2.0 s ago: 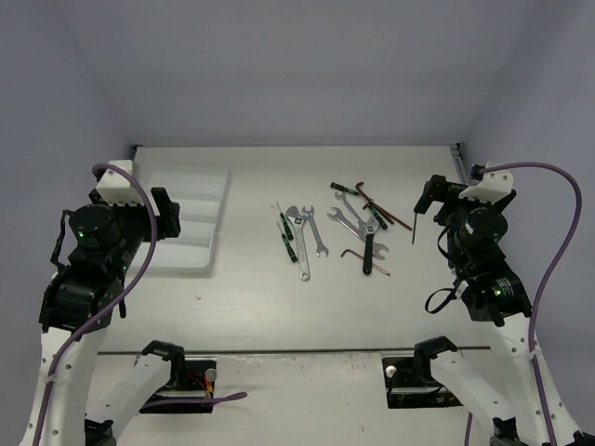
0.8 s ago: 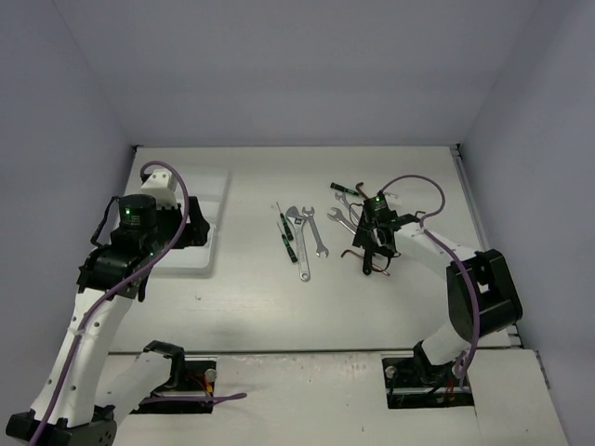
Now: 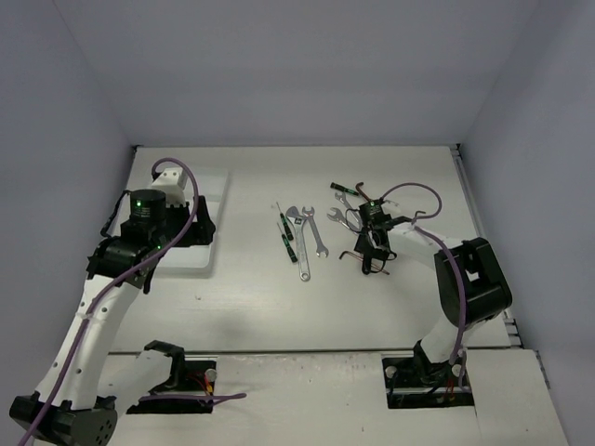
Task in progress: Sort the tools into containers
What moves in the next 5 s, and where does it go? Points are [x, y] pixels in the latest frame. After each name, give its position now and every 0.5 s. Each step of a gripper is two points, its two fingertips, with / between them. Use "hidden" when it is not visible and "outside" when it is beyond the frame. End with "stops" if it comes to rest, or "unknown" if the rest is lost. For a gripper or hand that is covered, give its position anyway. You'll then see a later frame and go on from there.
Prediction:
black-handled adjustable wrench: [368, 244] [369, 236] [366, 246] [363, 258] [363, 260] [359, 259] [354, 257] [348, 236] [337, 227] [323, 225] [316, 229]
robot's left gripper: [183, 226]/[212, 226] [206, 230]/[233, 231] [253, 217]/[277, 213] [284, 220]/[306, 213] [282, 233]/[305, 227] [275, 234]/[298, 229] [271, 237]/[295, 233] [276, 237]/[299, 233] [294, 203]/[317, 205] [303, 202]/[324, 206] [312, 195]/[328, 199]
robot's right gripper: [362, 252]/[372, 255] [364, 248]/[372, 250] [369, 226]/[376, 227] [369, 234]/[371, 234] [361, 252]/[376, 254] [352, 247]/[366, 249] [354, 244]/[362, 245] [348, 224]/[356, 224] [333, 218]/[340, 216] [319, 216]/[327, 213] [312, 217]/[319, 215]

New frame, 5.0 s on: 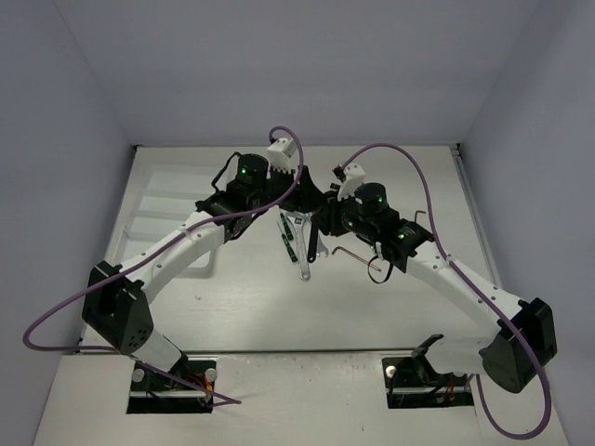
black-handled adjustable wrench: [316, 229] [313, 233] [237, 226] [177, 237] [170, 250] [169, 258] stops
robot's left gripper: [311, 194]/[327, 198] [319, 199]/[322, 200] [220, 198]/[223, 196] [146, 222]/[148, 219] [138, 242]/[142, 232] [136, 255]/[145, 233] [178, 215]/[201, 203] [192, 238]/[225, 234] [192, 243]/[225, 241] [195, 245]/[227, 244] [230, 234]/[258, 229]
robot's right gripper: [313, 217]/[319, 215] [310, 218]/[317, 216] [299, 220]/[326, 210] [308, 230]/[335, 220] [317, 242]/[344, 232] [320, 243]/[347, 233] [317, 232]/[340, 229] [296, 233]/[310, 231] [292, 230]/[307, 230] [296, 228]/[300, 228] [298, 232]/[304, 230]

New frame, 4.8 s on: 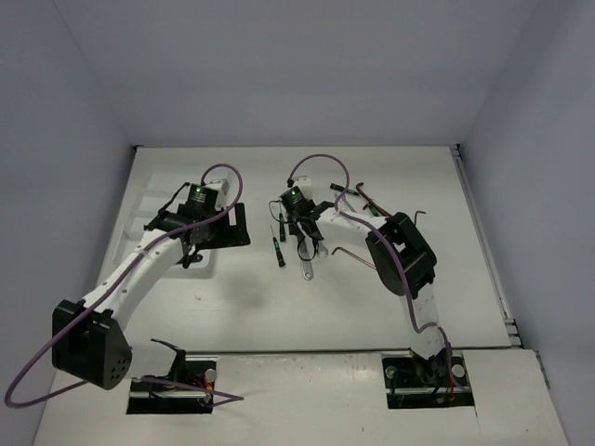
silver adjustable wrench: [301, 242] [308, 251] stops
robot's left gripper: [218, 243]/[248, 240] [248, 227]/[273, 218] [260, 225]/[283, 215] [264, 223]/[287, 214] [267, 223]/[289, 213] [245, 221]/[271, 214] [238, 226]/[265, 220] [227, 229]/[256, 225] [215, 229]/[245, 226] [224, 229]/[253, 225] [244, 230]/[270, 222]
robot's right gripper: [296, 229]/[302, 228] [300, 238]/[307, 236] [299, 241]/[306, 239] [296, 231]/[301, 229] [291, 226]/[299, 223] [293, 244]/[311, 238] [291, 245]/[306, 239] [290, 247]/[305, 241] [292, 247]/[303, 242] [297, 245]/[302, 242] [299, 245]/[305, 242]

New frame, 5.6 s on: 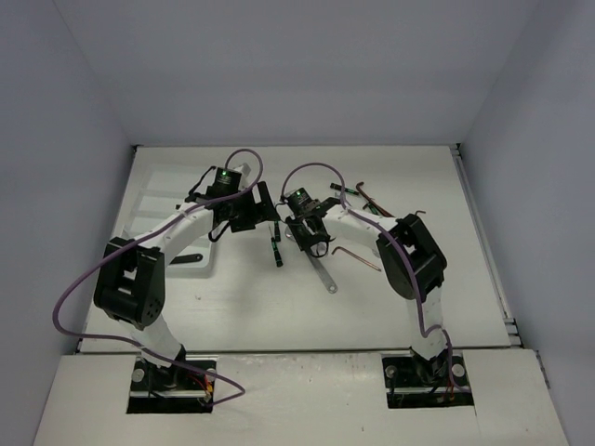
silver adjustable wrench: [311, 257] [310, 255] [308, 252] [307, 251] [302, 247] [287, 239] [197, 212] [161, 229] [164, 238] [167, 247] [167, 251]
robot's left gripper: [254, 226]/[279, 217] [259, 225]/[283, 216] [268, 225]/[290, 216] [275, 222]/[294, 213] [289, 215]/[292, 213] [274, 210]/[277, 208] [164, 196]/[166, 193] [126, 213]/[130, 209] [129, 224]/[131, 220] [137, 245]/[144, 232] [126, 254]/[141, 234]
robot's right gripper: [303, 248]/[308, 245] [299, 243]/[305, 241] [296, 241]/[302, 238] [295, 239]/[300, 236] [291, 234]/[296, 231] [281, 215]/[302, 205] [305, 193]/[330, 184] [308, 217]/[331, 210] [314, 223]/[336, 216] [314, 227]/[337, 220] [313, 229]/[335, 223]

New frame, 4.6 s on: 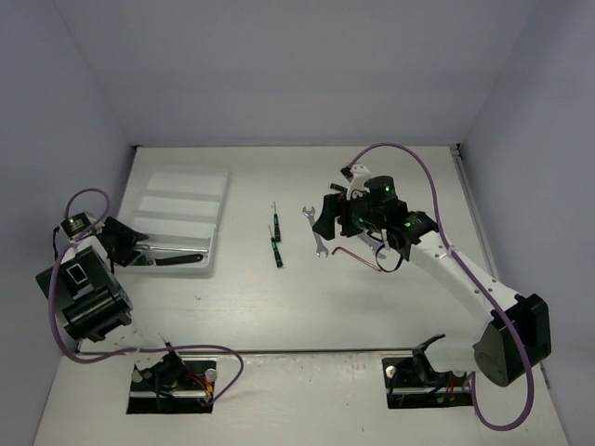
green and black screwdriver: [275, 247] [275, 247] [275, 247] [275, 247] [270, 246] [202, 208] [183, 222] [184, 232] [186, 229] hidden hidden
green and black screwdriver: [276, 223] [276, 223] [276, 223] hidden [281, 222] [284, 220] [288, 219] [288, 219] [286, 220] [267, 223] [249, 223]
robot's left gripper: [139, 251]/[147, 236] [122, 250]/[139, 231] [231, 216]/[256, 209] [267, 254]/[286, 251] [271, 257]/[276, 256] [203, 205]/[206, 200] [188, 230]/[189, 225] [185, 233]/[195, 208] [270, 216]/[290, 203] [281, 226]/[294, 218] [262, 213]/[281, 210]
robot's right gripper: [314, 227]/[337, 220] [313, 230]/[335, 223] [320, 222]/[344, 219] [327, 226]/[352, 224] [328, 228]/[353, 226] [327, 227]/[352, 226] [331, 228]/[356, 226] [334, 226]/[359, 225] stops

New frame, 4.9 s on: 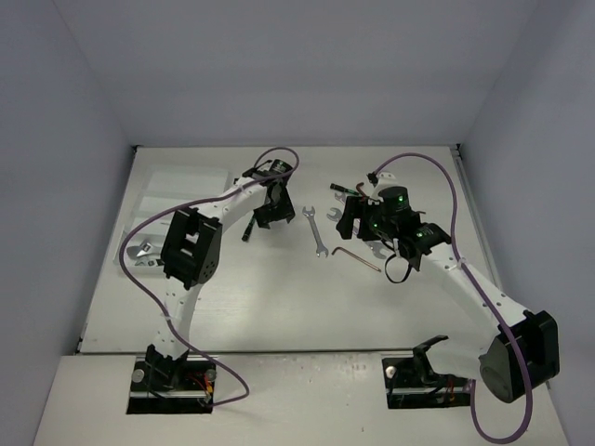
green and black screwdriver: [252, 224] [240, 219] [233, 216] [232, 214] [225, 215] [205, 220] [184, 224] [178, 226] [175, 228] [174, 229] hidden
robot's left gripper: [269, 226]/[286, 221] [236, 199]/[256, 203] [229, 213]/[247, 219] [230, 216]/[244, 220] [229, 218]/[239, 221] [236, 220]/[240, 220] [180, 226]/[182, 223] [172, 223]/[175, 216] [177, 218]/[184, 205] [222, 224]/[241, 214] [219, 227]/[239, 219]
robot's right gripper: [338, 226]/[364, 224] [337, 226]/[363, 225] [336, 227]/[361, 226] [336, 227]/[361, 226] [335, 229]/[361, 227] [335, 229]/[360, 227] [336, 229]/[361, 228] [340, 228]/[366, 227] [355, 216]/[378, 217] [367, 212]/[385, 213] [376, 217]/[380, 218]

